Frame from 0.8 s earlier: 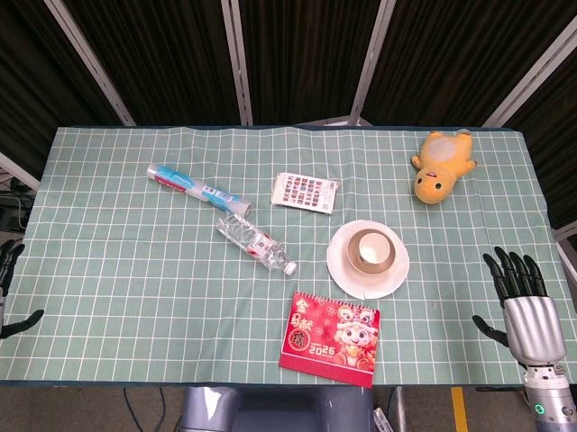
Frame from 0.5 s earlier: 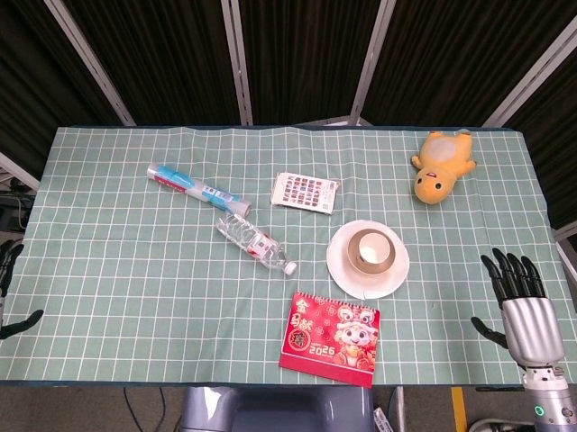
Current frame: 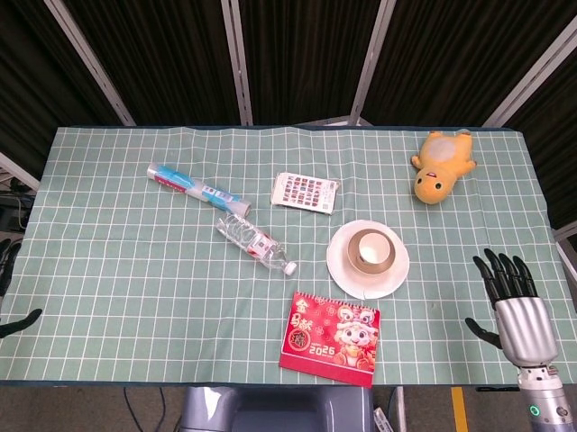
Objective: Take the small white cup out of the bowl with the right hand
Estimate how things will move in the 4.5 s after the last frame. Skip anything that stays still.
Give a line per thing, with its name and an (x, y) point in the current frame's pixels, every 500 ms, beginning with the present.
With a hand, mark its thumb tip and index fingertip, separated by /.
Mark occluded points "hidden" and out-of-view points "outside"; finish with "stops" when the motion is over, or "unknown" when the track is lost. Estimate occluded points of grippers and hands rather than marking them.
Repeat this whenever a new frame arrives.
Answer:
small white cup: (373, 249) (373, 249) (373, 249) (372, 249) (368, 247) (369, 239) (416, 231) (445, 237) (450, 242) (450, 245)
right robot hand: (467, 320)/(474, 257) (422, 306)/(416, 262) (393, 286)/(389, 255) (371, 269)/(368, 252) (371, 264)/(370, 258) (372, 257)/(372, 251) (418, 249)/(418, 244) (446, 251)/(446, 246) (450, 256)/(451, 251) (447, 267)/(449, 240)

